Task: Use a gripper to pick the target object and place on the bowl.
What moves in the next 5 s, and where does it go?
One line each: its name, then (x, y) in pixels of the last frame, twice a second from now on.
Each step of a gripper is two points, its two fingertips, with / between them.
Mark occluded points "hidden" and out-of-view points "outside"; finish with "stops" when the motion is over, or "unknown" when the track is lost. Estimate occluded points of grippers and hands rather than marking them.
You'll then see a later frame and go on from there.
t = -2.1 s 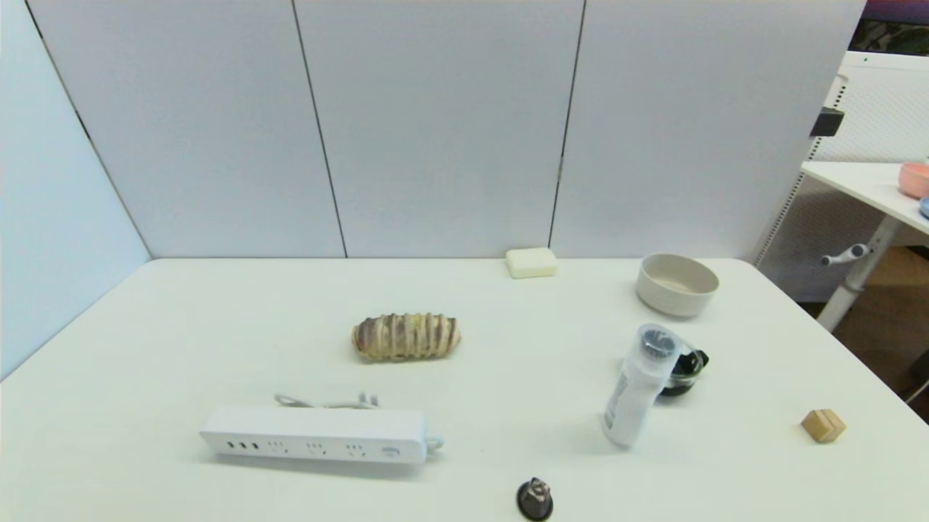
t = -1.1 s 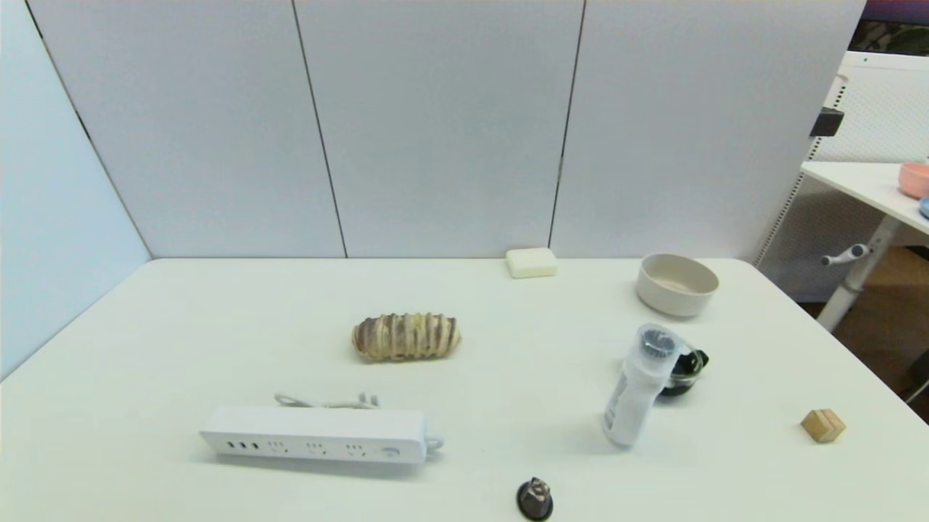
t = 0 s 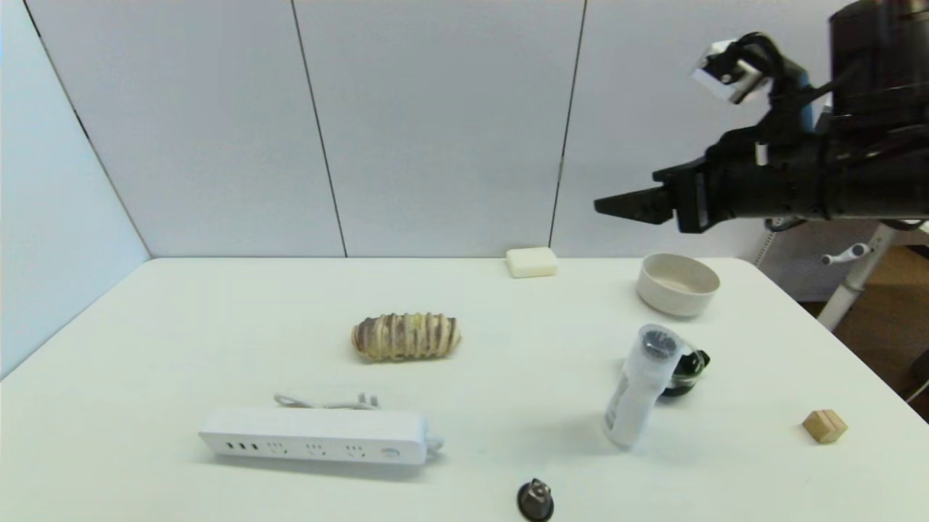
robot's right gripper: (595, 207)/(651, 178) (484, 256)/(533, 218) (390, 326)/(443, 269) (323, 369)/(382, 299) (300, 408)/(350, 329) (293, 431)/(339, 352) (287, 454)/(333, 371) (289, 464)/(332, 384) (291, 464)/(332, 386) (315, 460)/(351, 380) (317, 456)/(350, 376)

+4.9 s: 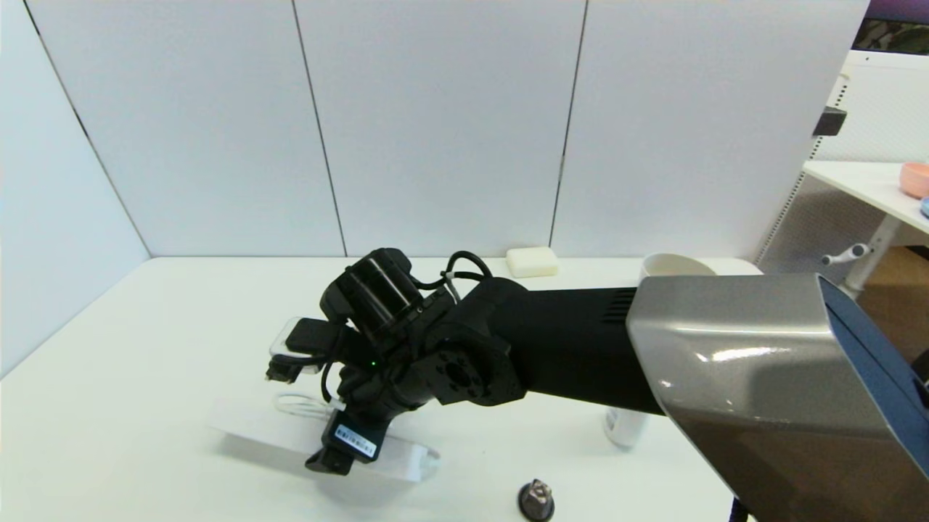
white power strip: (321, 438) (319, 441) (316, 444) (312, 447) (308, 451) (306, 451) (280, 447) (277, 432) (273, 418) (287, 354) (374, 265)
robot's right gripper: (315, 455)/(350, 374) (320, 461)/(351, 379) (328, 467)/(356, 384) (331, 477)/(358, 391) (333, 484)/(358, 398) (334, 483)/(359, 397) (345, 464)/(357, 417) (347, 452)/(354, 423) (344, 437)/(351, 407) (361, 384)/(370, 356) (432, 302)/(441, 278)

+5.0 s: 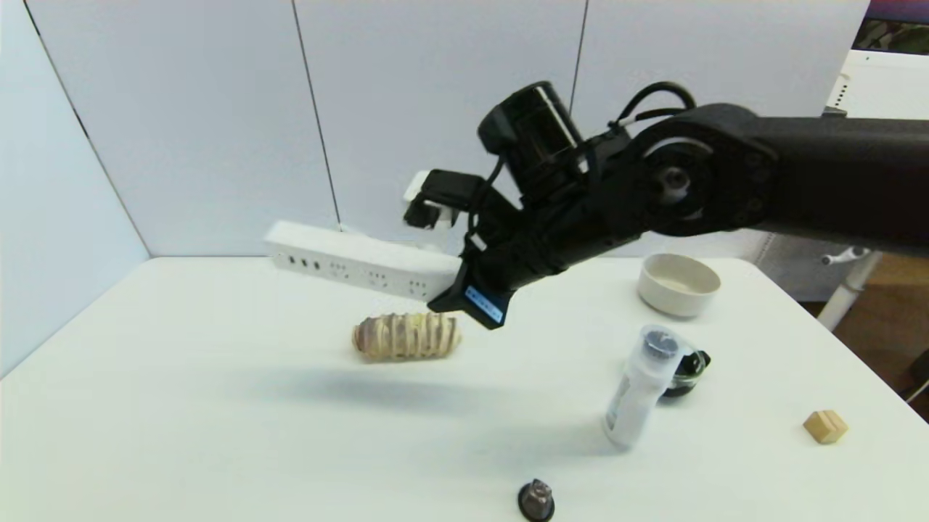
white power strip: (374, 265) (495, 182) (586, 174) (664, 197) (711, 226) (705, 238) (690, 237) (692, 250) stops
robot's right gripper: (432, 302)/(441, 278) (535, 222)/(546, 204) (629, 215)/(637, 198) (712, 222)/(719, 204) (765, 250)/(768, 232) (755, 264)/(758, 247) (728, 262)/(731, 246) (730, 280)/(732, 265) stops

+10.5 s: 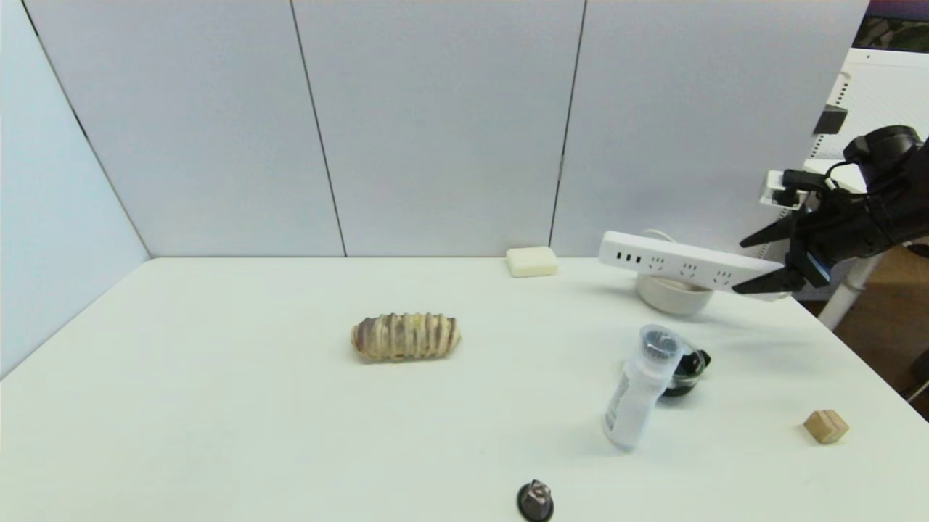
robot's right gripper: (739, 288)/(745, 245) (778, 236)/(799, 192) (900, 249)/outside outside outside outside outside outside outside outside outside

